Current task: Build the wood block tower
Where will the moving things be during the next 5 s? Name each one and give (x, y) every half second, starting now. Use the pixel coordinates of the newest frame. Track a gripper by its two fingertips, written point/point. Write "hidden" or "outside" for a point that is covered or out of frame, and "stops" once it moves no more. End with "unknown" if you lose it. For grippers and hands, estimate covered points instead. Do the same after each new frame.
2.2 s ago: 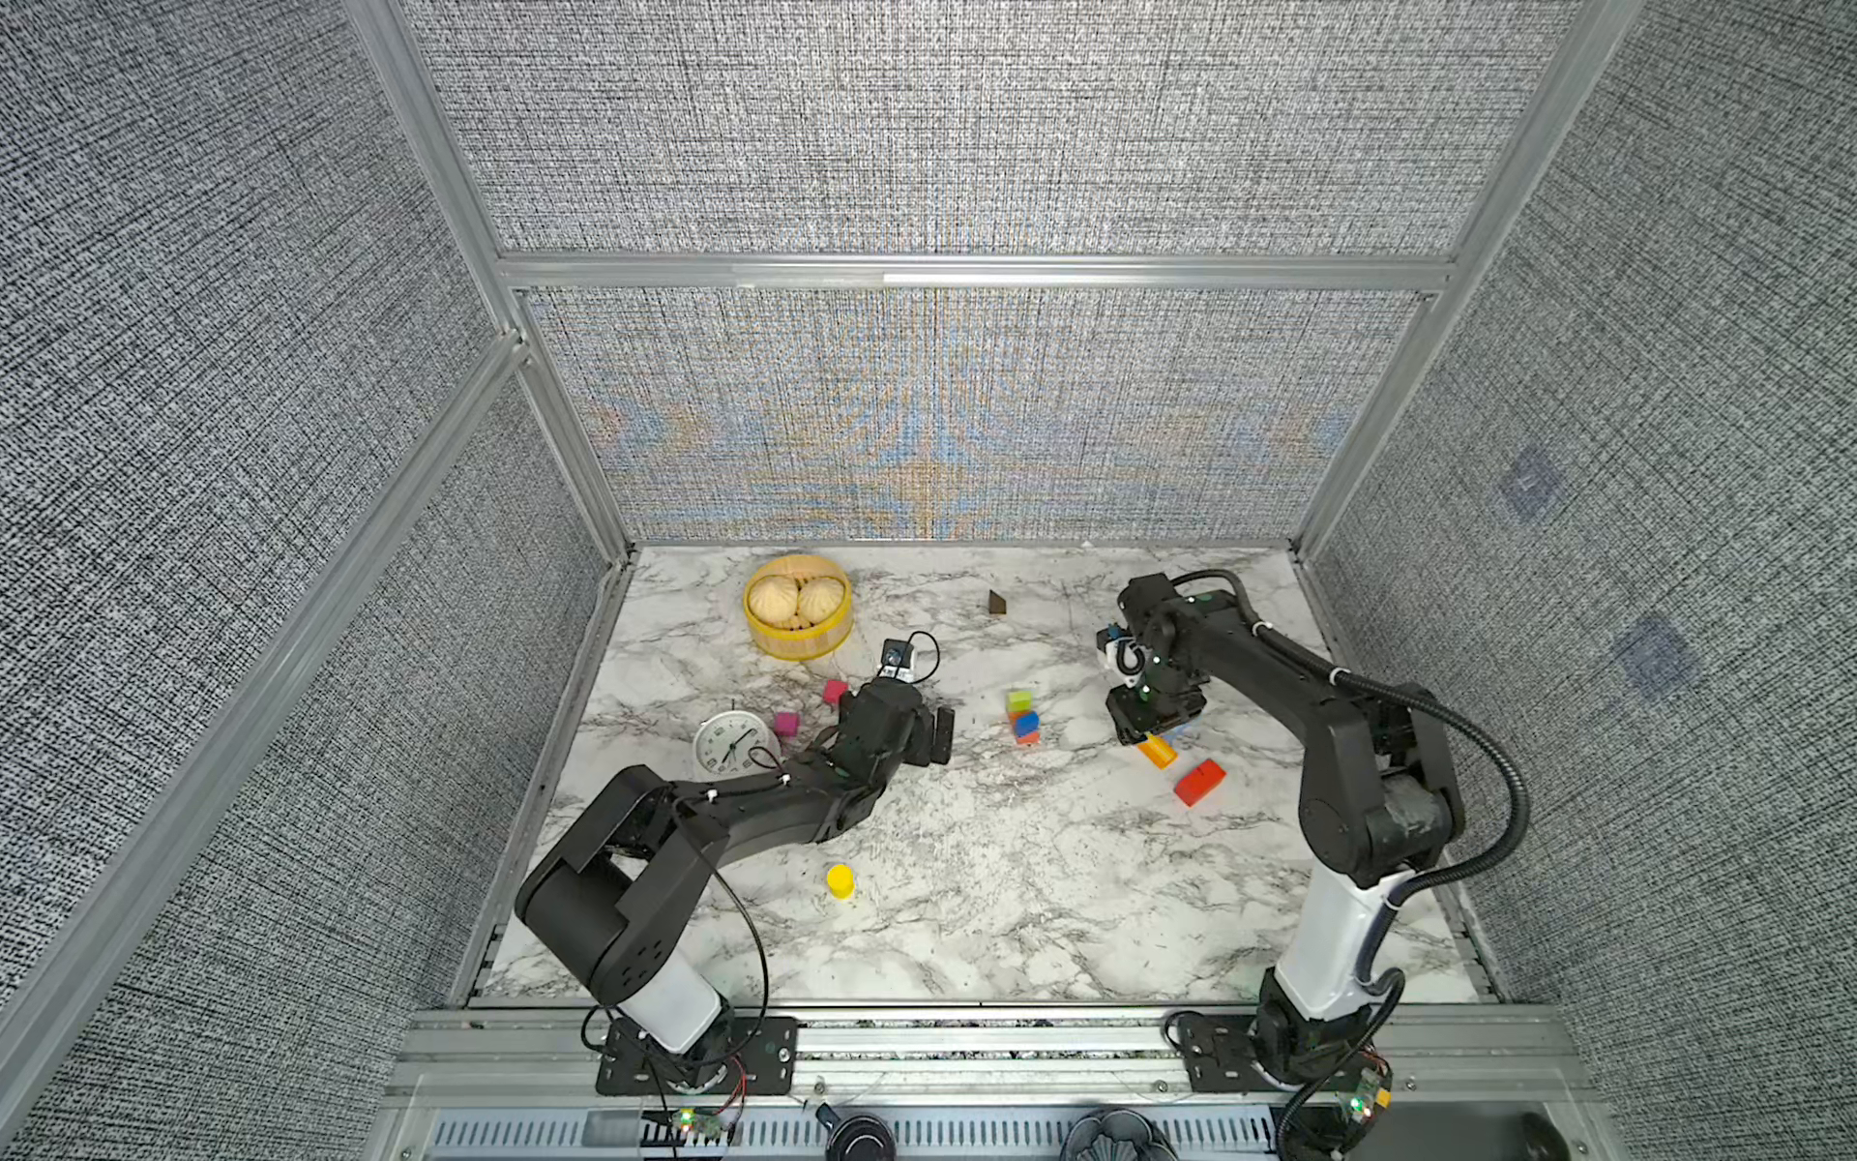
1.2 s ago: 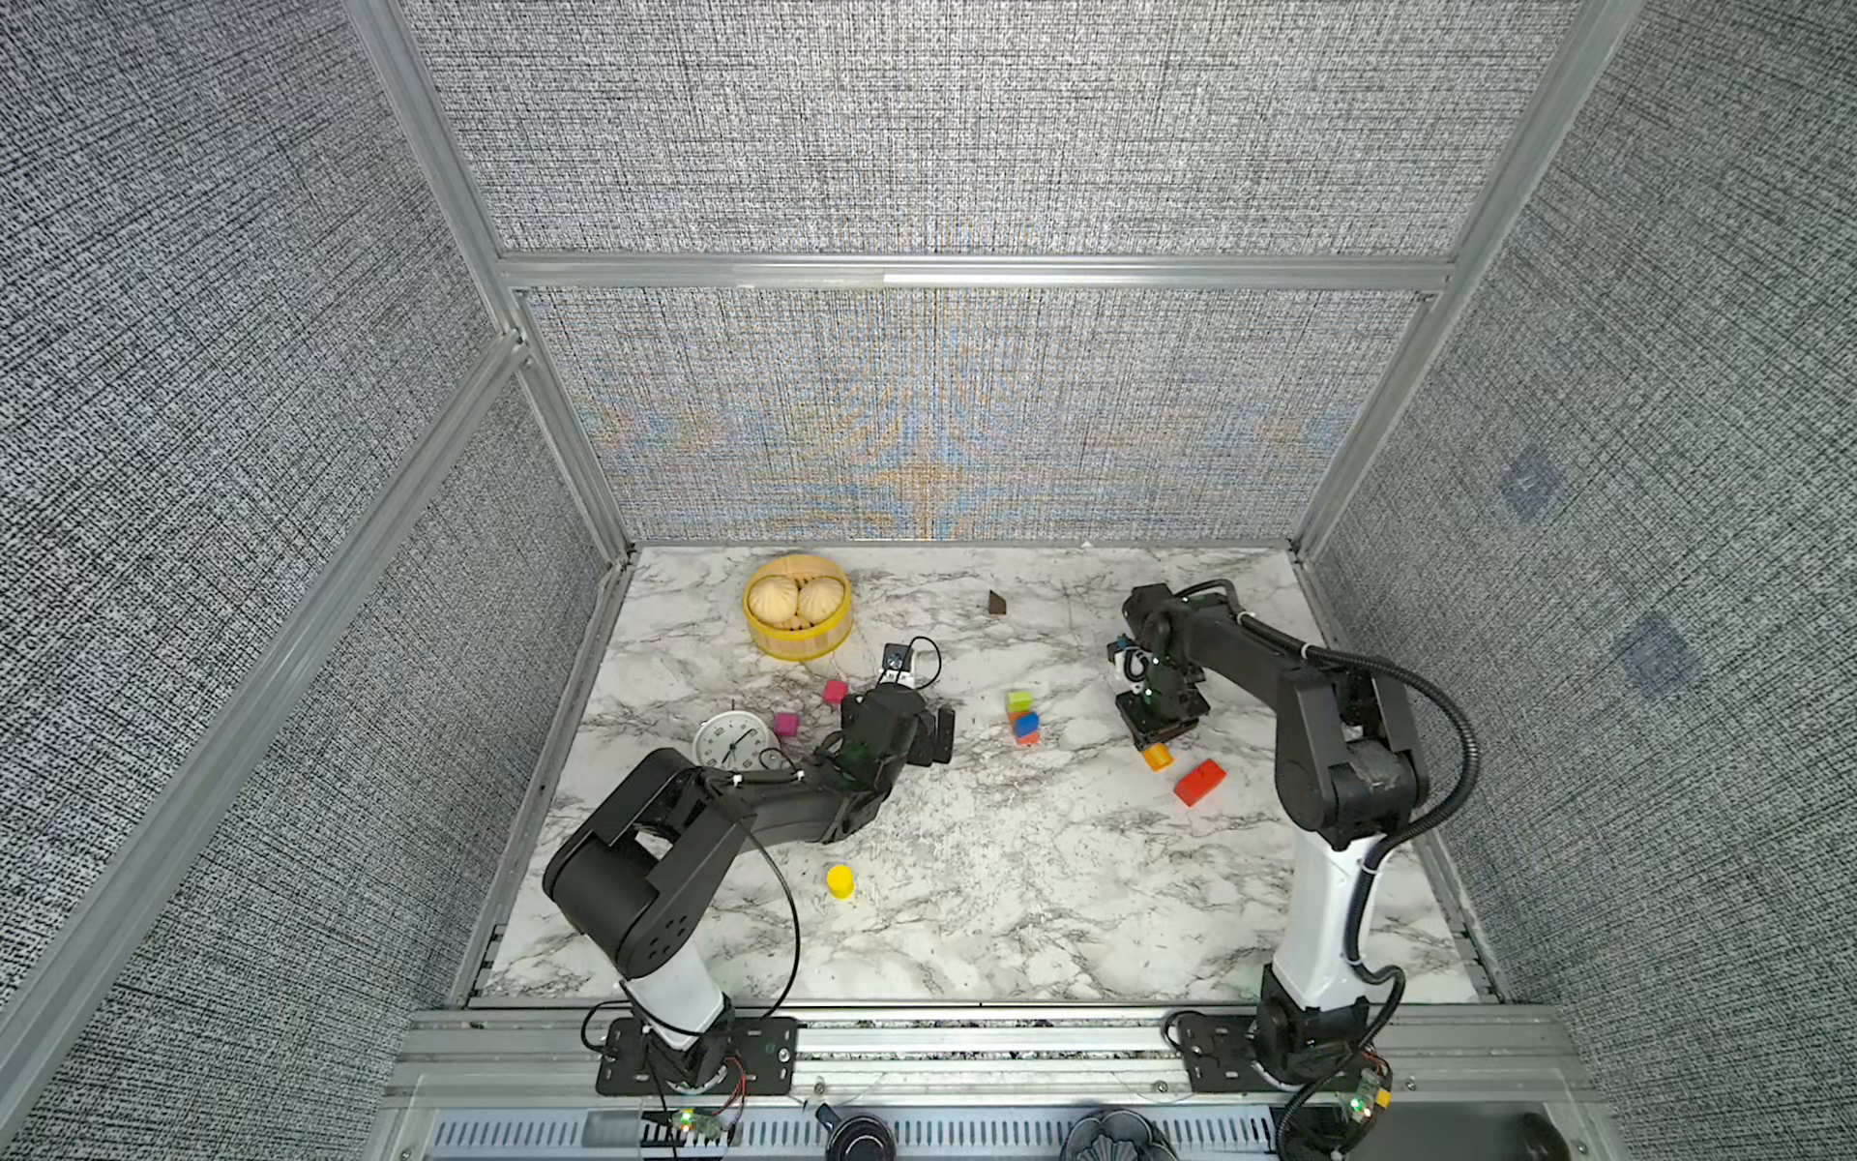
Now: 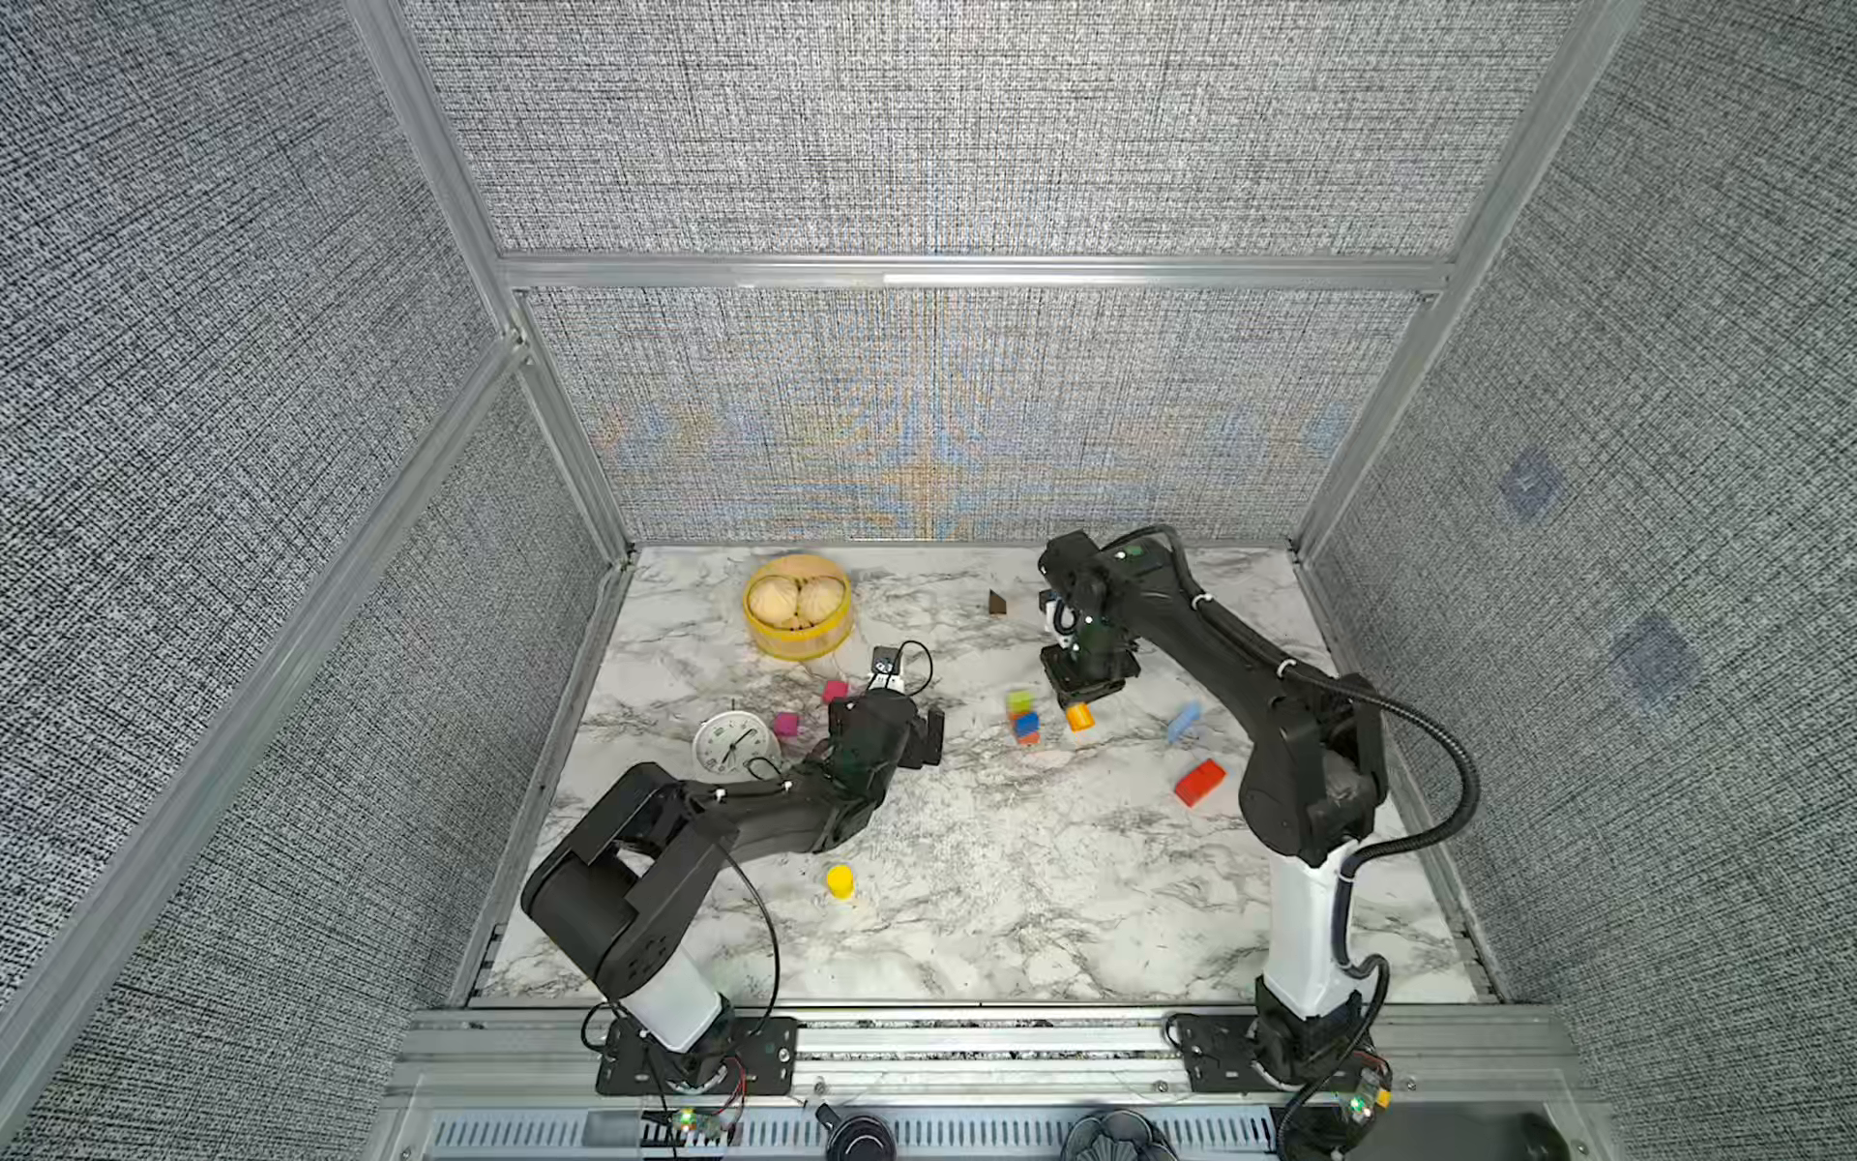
orange rectangular block: (1077, 711) (1042, 708) (1033, 710) stops
robot's left gripper: (864, 700)/(932, 709) (862, 698)/(931, 707) (864, 697)/(933, 707) (864, 699)/(933, 709) (863, 700)/(932, 710) (863, 700)/(932, 711) (863, 700)/(931, 711) (863, 699)/(932, 710) (857, 679)/(927, 687) (827, 655)/(880, 655) (832, 661)/(864, 659)
robot's right gripper: (1067, 704)/(1084, 699) (1031, 700)/(1048, 695) (1019, 703)/(1036, 697) (1018, 704)/(1034, 699) (1017, 702)/(1033, 696) (1018, 703)/(1034, 697) (1018, 704)/(1034, 698) (1008, 708)/(1040, 696) (1012, 691)/(1046, 677) (1031, 670)/(1065, 657) (1026, 658)/(1060, 645)

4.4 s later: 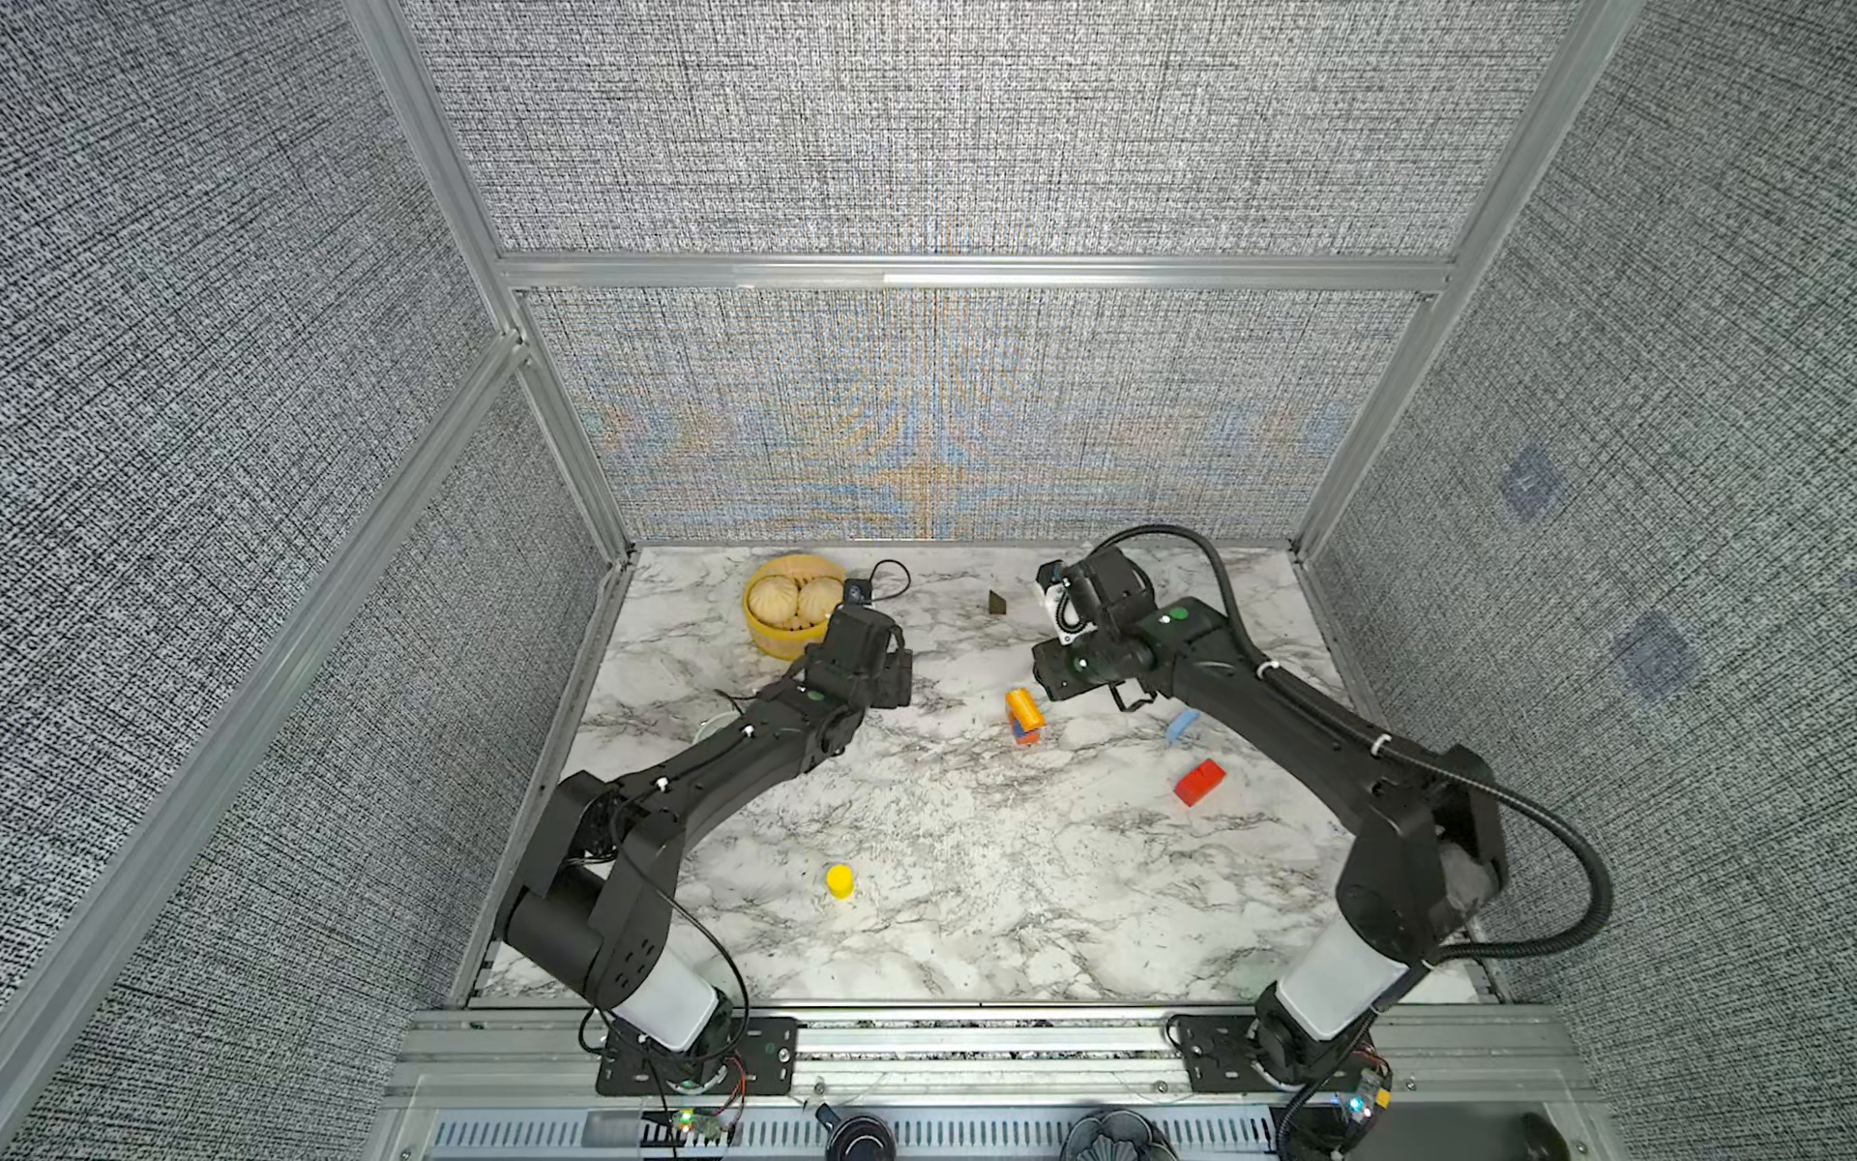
pinkish-red cube: hidden hidden hidden hidden hidden hidden (933, 618) (962, 601) (968, 592) stops
robot's left gripper: (836, 657)/(897, 660) (832, 652)/(868, 650) (818, 692)/(848, 689) (821, 697)/(849, 694) (832, 695)/(851, 693) (875, 669)/(892, 663) (937, 610)/(950, 598) (958, 604)/(968, 590) (967, 595)/(975, 580) stops
robot's right gripper: (1035, 674)/(1070, 661) (1025, 658)/(1059, 645) (1032, 651)/(1064, 642) (1028, 655)/(1060, 646) (1033, 648)/(1063, 643) (1035, 651)/(1056, 653) (995, 664)/(1016, 659) (987, 623)/(1005, 617) (982, 603)/(998, 599) stops

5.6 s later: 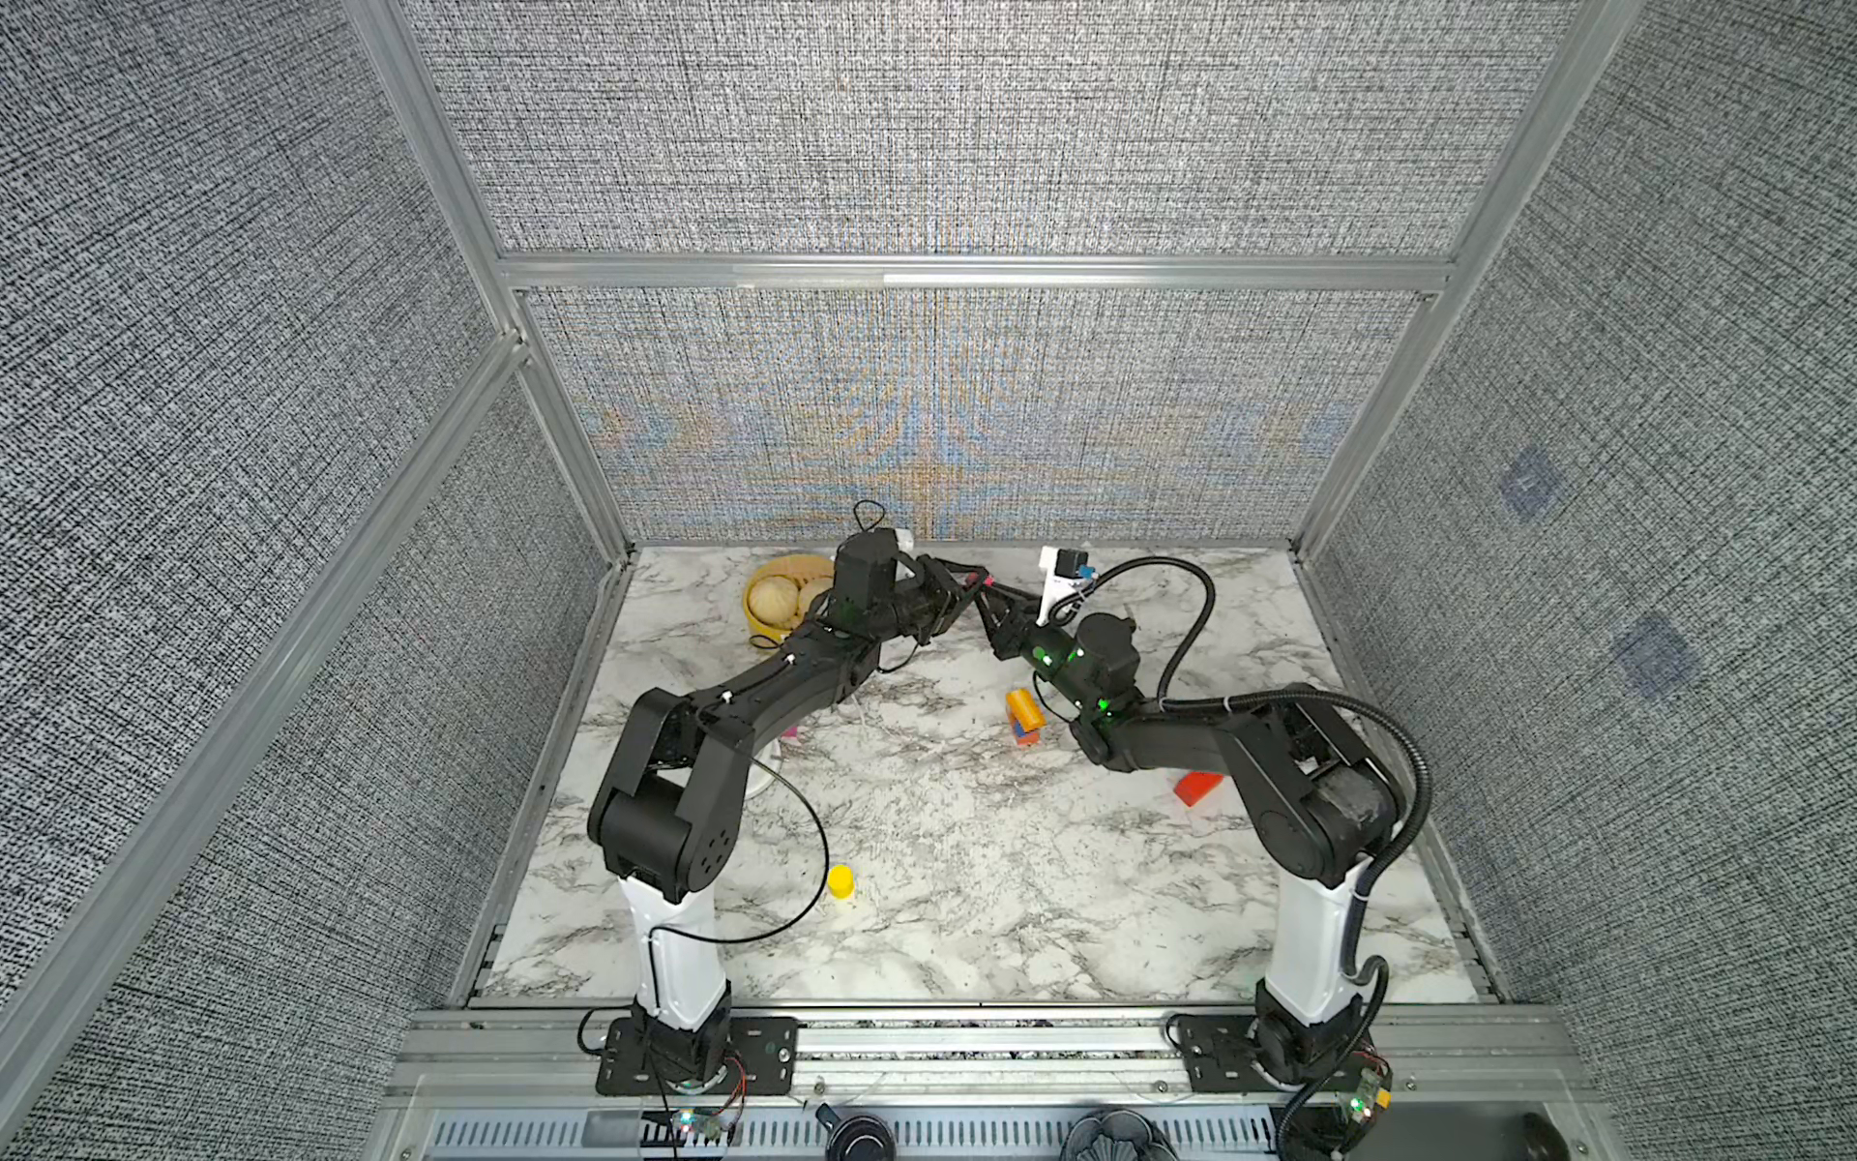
pinkish-red cube: (981, 583) (981, 583) (1013, 589) (1027, 635) (1018, 702) stops
robot's left gripper: (977, 588)/(985, 574) (976, 591)/(989, 569) (891, 608)/(922, 563) (865, 672)/(910, 639) (850, 707)/(896, 676) stops
robot's right gripper: (977, 584)/(986, 583) (982, 585)/(987, 584) (1026, 588)/(1032, 588) (1033, 629)/(1041, 628) (1023, 693)/(1031, 689) stops

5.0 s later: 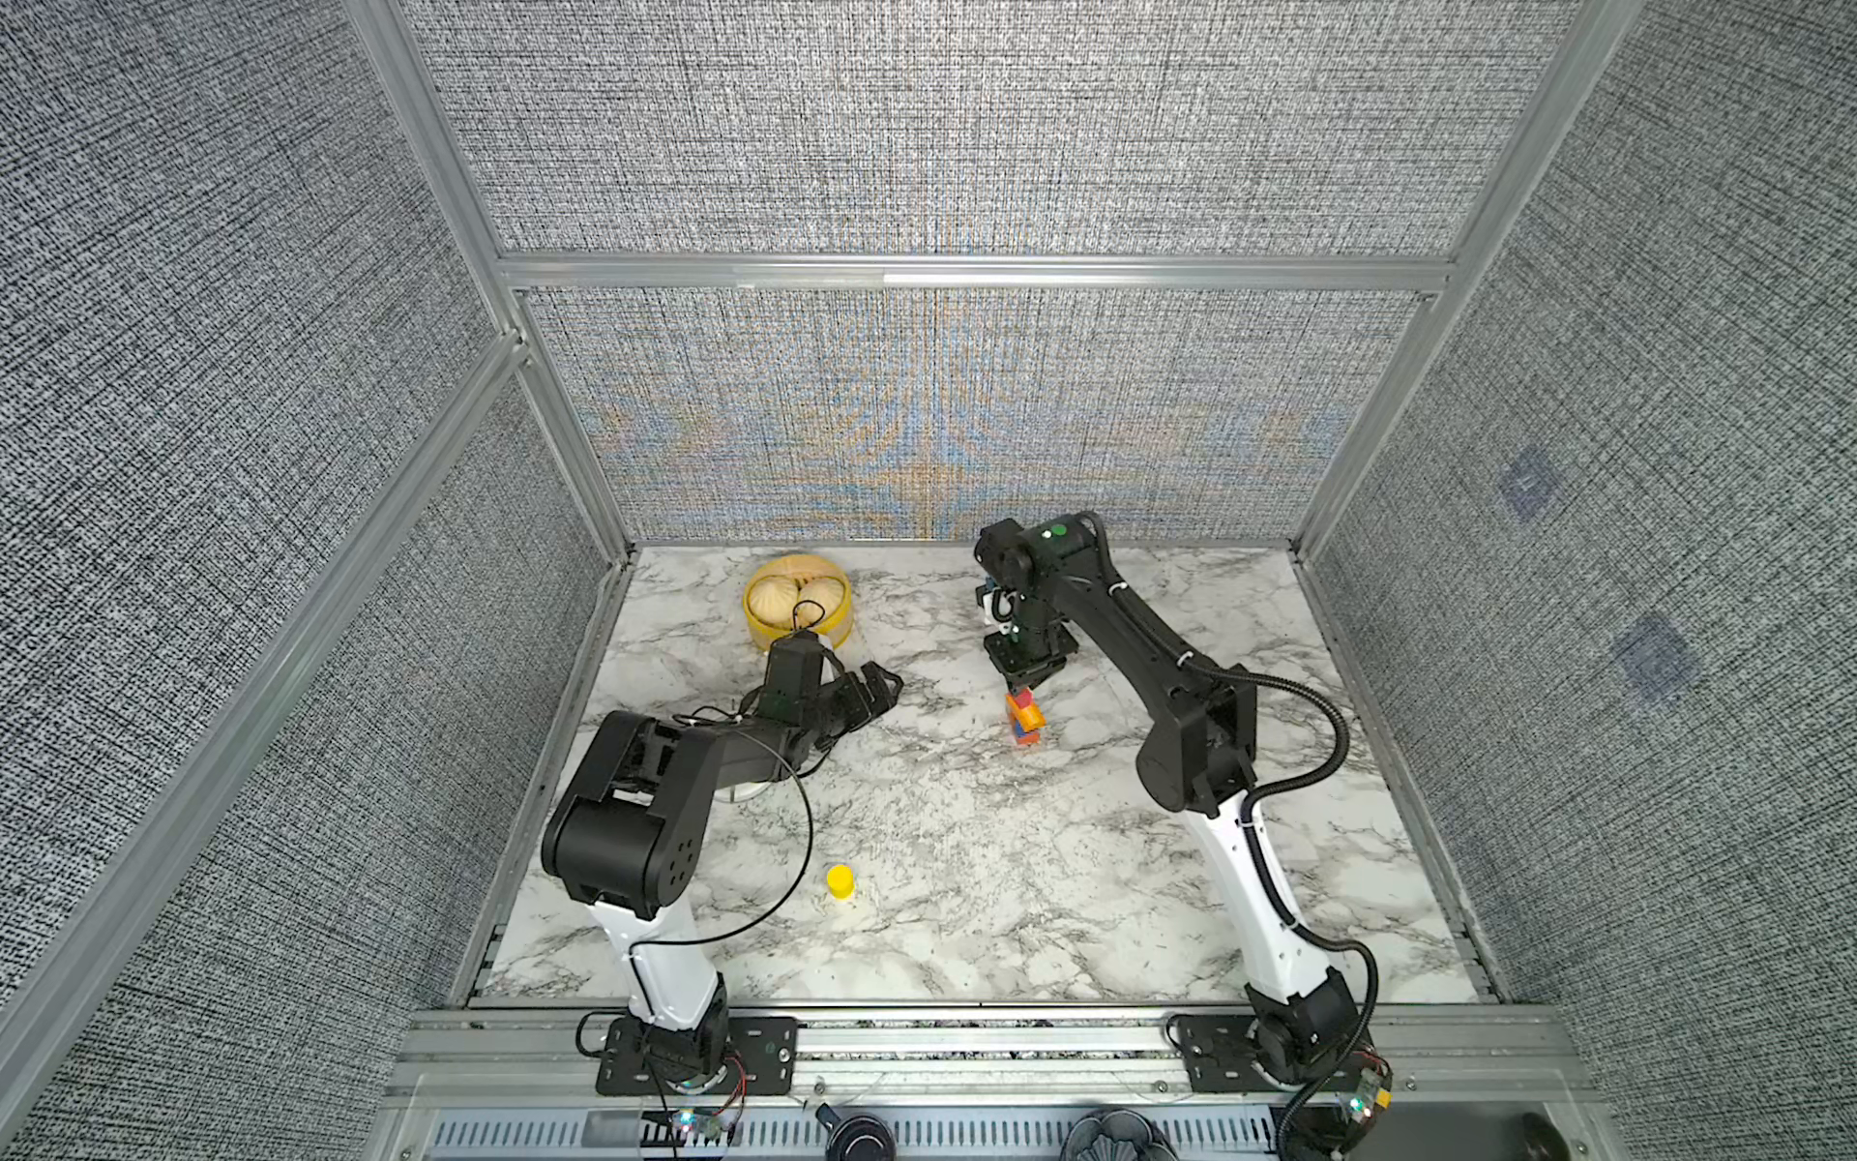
magenta cube: hidden hidden (786, 723) (786, 723) (786, 723) (786, 723) (788, 725) (800, 727) (807, 729) (831, 709) (870, 676)
robot's left gripper: (855, 714)/(901, 683) (850, 700)/(898, 670) (785, 681)/(844, 660) (777, 704)/(821, 698) (766, 707)/(810, 706) (771, 711)/(811, 712) (777, 716)/(813, 717) (790, 722)/(823, 719) (793, 717)/(827, 714) (801, 725)/(821, 722) (830, 705)/(846, 699)
robot's right gripper: (1014, 693)/(1031, 685) (1018, 675)/(1039, 666) (1026, 652)/(1050, 644) (1028, 660)/(1051, 652) stops

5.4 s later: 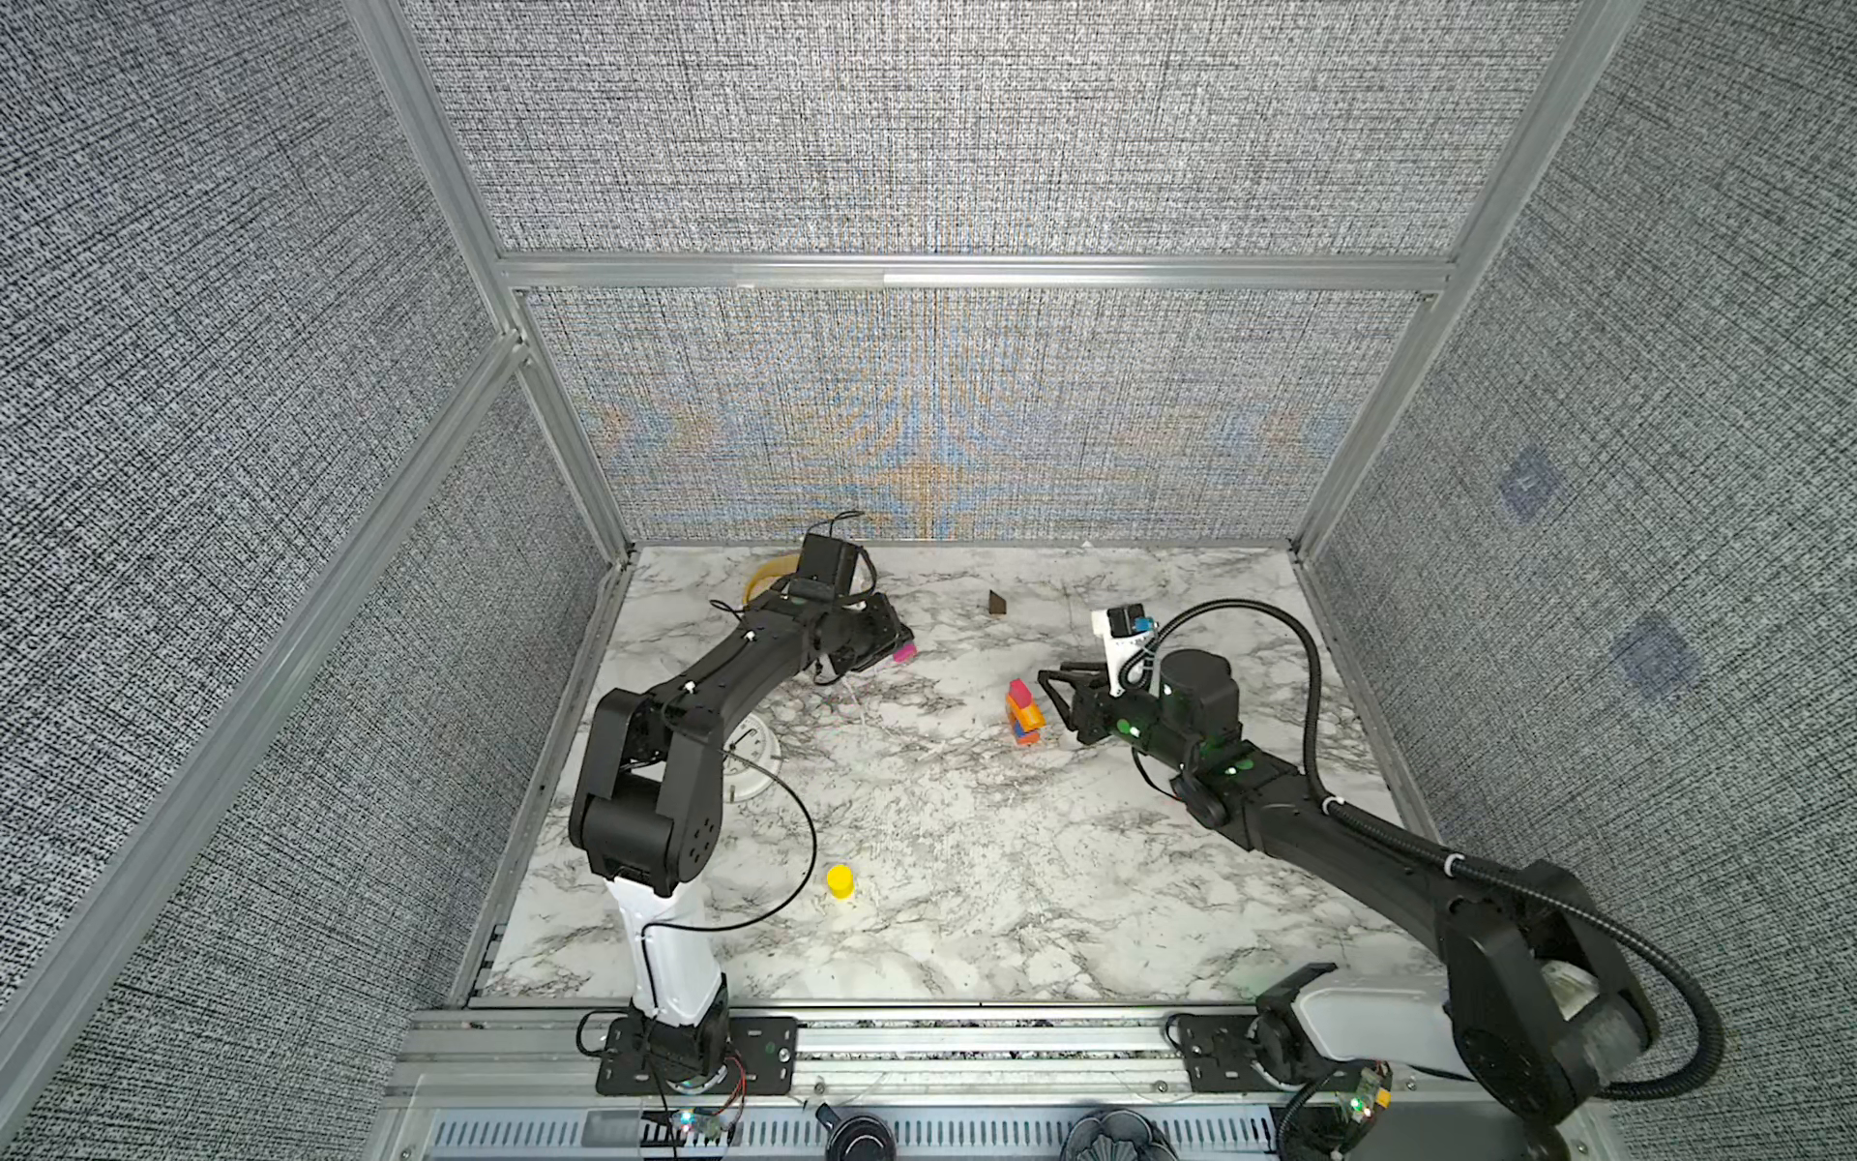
magenta cube: (902, 650) (941, 607) (959, 582) (964, 574) (967, 572) (969, 570) (971, 569) (972, 569) (974, 569) (988, 573) (1023, 599)
robot's left gripper: (893, 646)/(907, 637) (934, 601)/(945, 589) (949, 576)/(957, 563) (953, 569)/(961, 557) (957, 568)/(965, 556) (960, 565)/(967, 553) (962, 565)/(969, 553) (963, 569)/(970, 557) (963, 571)/(972, 556) (929, 583)/(959, 542) (895, 623)/(938, 595)
robot's right gripper: (1038, 675)/(1059, 668) (1002, 638)/(1019, 632) (968, 610)/(983, 605) (961, 593)/(974, 590) (962, 583)/(974, 580) (964, 581)/(975, 578) (968, 576)/(983, 574) (969, 576)/(978, 574) (971, 579)/(978, 577) (987, 586)/(993, 585) (1029, 608)/(1036, 606)

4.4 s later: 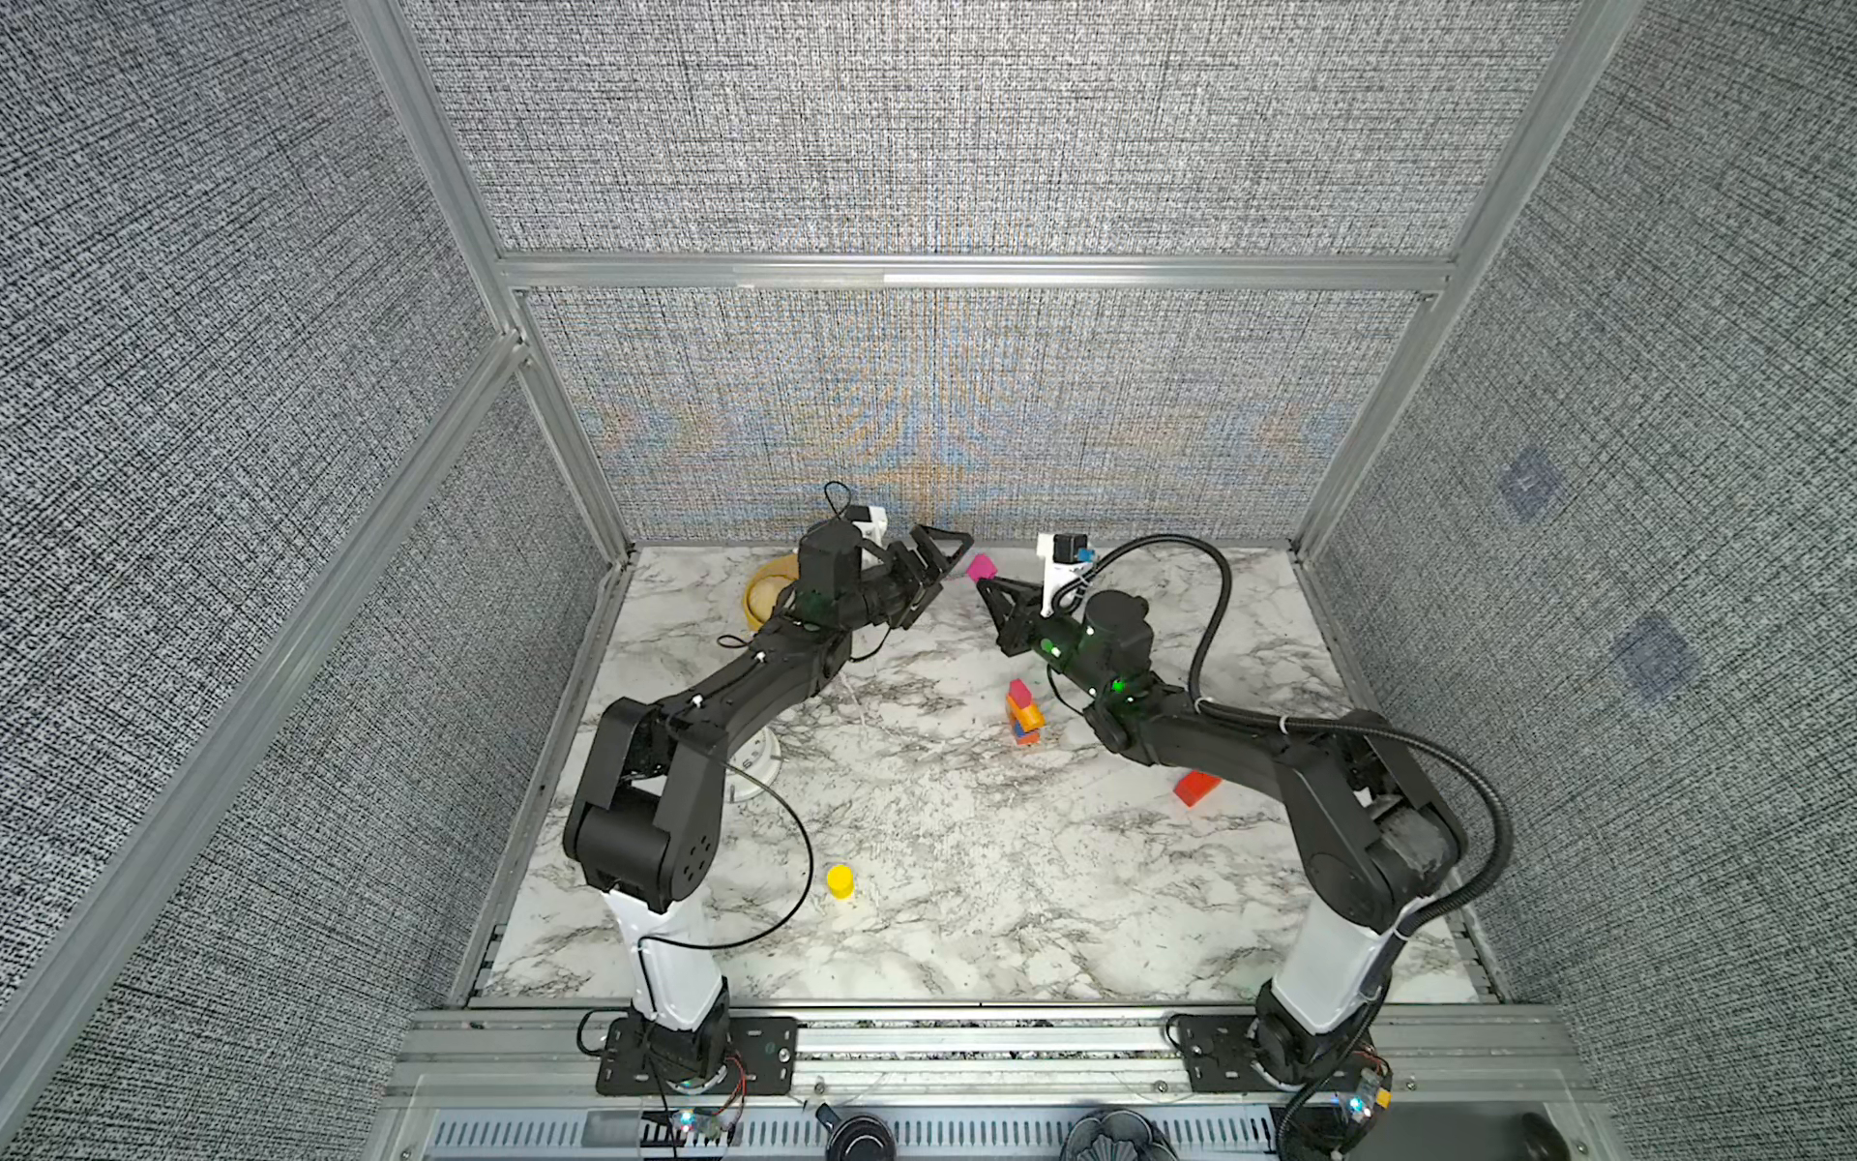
magenta cube: (981, 569) (1017, 592) (1044, 650) (1062, 697) (1051, 706) (1042, 711) stops
robot's left gripper: (941, 582)/(970, 540) (900, 609)/(942, 578) (897, 667)/(949, 648) (866, 708)/(924, 695) stops
robot's right gripper: (983, 580)/(989, 579) (1022, 607)/(1029, 604) (1048, 662)/(1055, 660) (1074, 710)/(1082, 708) (1056, 713)/(1064, 711) (1047, 718)/(1055, 715) stops

